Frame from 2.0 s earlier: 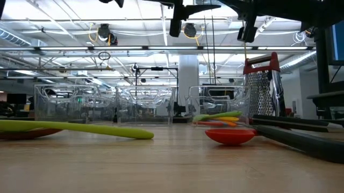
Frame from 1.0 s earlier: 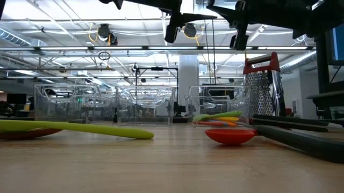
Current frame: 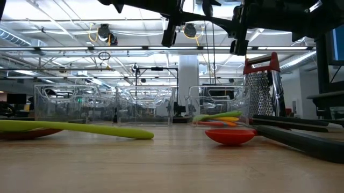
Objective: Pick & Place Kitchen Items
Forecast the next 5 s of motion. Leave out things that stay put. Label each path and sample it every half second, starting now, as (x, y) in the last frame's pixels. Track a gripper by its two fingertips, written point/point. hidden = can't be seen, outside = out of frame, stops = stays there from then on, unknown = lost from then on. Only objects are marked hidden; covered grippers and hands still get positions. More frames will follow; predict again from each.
small black-handled knife: (207, 8) (194, 22) (133, 34) (90, 49) (79, 66) (76, 82) (76, 94) (76, 108) (81, 120) (82, 118) (83, 117)
robot's left gripper: (214, 19)/(217, 10) (197, 30)/(201, 22) (131, 41)/(136, 38) (85, 57)/(90, 57) (74, 73)/(80, 73) (74, 88)/(80, 88) (68, 97)/(74, 97) (72, 111)/(78, 112) (79, 118)/(87, 119) (75, 118)/(88, 120) (77, 111)/(92, 111)
robot's right gripper: outside/(207, 14) outside/(207, 21) outside/(209, 19) outside/(210, 14) outside/(213, 7) (227, 15)/(220, 28) (247, 5)/(241, 17) (250, 4)/(244, 16) stops

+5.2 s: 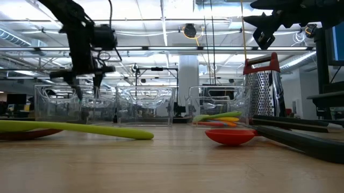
robot's left gripper: (81, 100)/(96, 98) (95, 69)/(106, 62) (114, 43)/(120, 31) (114, 37)/(117, 24) (114, 38)/(117, 25) (113, 38)/(116, 26) (111, 42)/(114, 30) stops
robot's right gripper: (251, 6)/(245, 18) (250, 6)/(246, 19) (246, 16)/(242, 28) (254, 17)/(248, 30) (264, 4)/(255, 18) (287, 57)/(279, 67) (311, 72)/(295, 88) (322, 93)/(305, 105) (327, 120)/(313, 126) (338, 150)/(327, 147) (331, 140)/(329, 139)

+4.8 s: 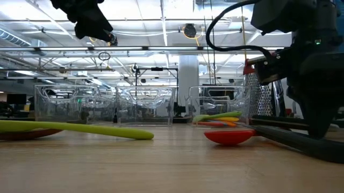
black knife with steel bolster: (317, 126) (317, 99) (273, 50) (223, 27) (210, 17) (204, 15) (185, 15) (170, 14) (167, 14) (162, 17) (157, 19)
robot's left gripper: (112, 41)/(113, 31) (114, 38)/(115, 28) (126, 20)/(129, 3) (127, 16)/outside (148, 2)/outside (164, 10)/outside (170, 16)/outside (168, 20)/outside (168, 21)/outside (171, 22)/(175, 7) (170, 25)/(173, 17)
robot's right gripper: (336, 148)/(332, 146) (331, 106)/(330, 109) (262, 47)/(261, 53) (207, 10)/(207, 14) (202, 15)/(202, 14) (202, 22)/(201, 20) (182, 23)/(181, 19) (166, 20)/(165, 16) (166, 21)/(165, 17) (162, 31)/(161, 27) (160, 35)/(159, 30)

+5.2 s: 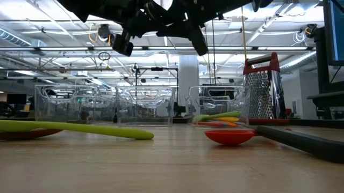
black knife with steel bolster: (157, 20) (152, 36) (141, 51) (114, 64) (98, 77) (82, 91) (74, 101) (73, 109) (75, 116) (76, 118) (76, 118)
robot's left gripper: (169, 26)/(172, 19) (162, 45)/(165, 38) (152, 59)/(156, 53) (109, 72)/(114, 69) (81, 84)/(87, 83) (72, 98)/(78, 98) (70, 104)/(76, 104) (66, 112)/(72, 113) (67, 116)/(80, 117) (65, 114)/(84, 116) (75, 93)/(93, 89)
robot's right gripper: (159, 33)/(158, 26) (169, 46)/(168, 30) (186, 65)/(183, 50) (202, 78)/(198, 66) (222, 65)/(216, 64) (226, 59)/(219, 61) stops

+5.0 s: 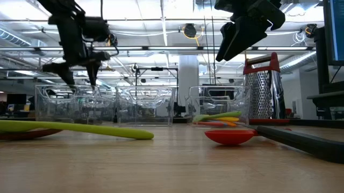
robot's left gripper: (75, 93)/(93, 89) (86, 62)/(98, 48) (85, 50)/(97, 28) (82, 61)/(93, 43) (88, 52)/(94, 33) (89, 35)/(89, 15) (83, 51)/(80, 31) (75, 63)/(70, 43) (76, 61)/(71, 39) stops
robot's right gripper: (226, 59)/(219, 61) (226, 59)/(219, 61) (227, 60)/(220, 61) (231, 53)/(226, 62) (249, 36)/(245, 55) (268, 17)/(273, 47) (279, 31)/(294, 64) (268, 64)/(293, 86) (258, 114)/(287, 131) (265, 134)/(292, 146) (299, 147)/(320, 151)

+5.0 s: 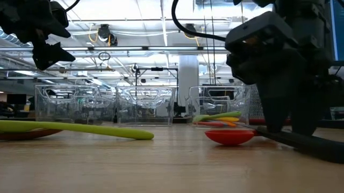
knife with thick dark grey handle: (285, 137) (287, 135) (289, 133) (292, 133) (289, 84) (212, 31) (174, 12) (169, 22) (169, 15) (169, 15) (168, 19)
robot's left gripper: (75, 59)/(70, 37) (76, 59)/(71, 37) (76, 59)/(71, 37) (76, 59)/(71, 37) (76, 58)/(71, 35) (94, 27)/outside (115, 28)/outside (144, 23)/outside (165, 36)/(172, 9) (177, 41)/(186, 15) (181, 29)/(183, 23)
robot's right gripper: (299, 147)/(320, 151) (299, 149)/(318, 150) (328, 169)/(339, 167) (329, 166)/(335, 166) (294, 95)/(300, 99) (198, 28)/(201, 35) (171, 11)/(172, 17) (168, 16)/(170, 22) (167, 10)/(168, 16) stops

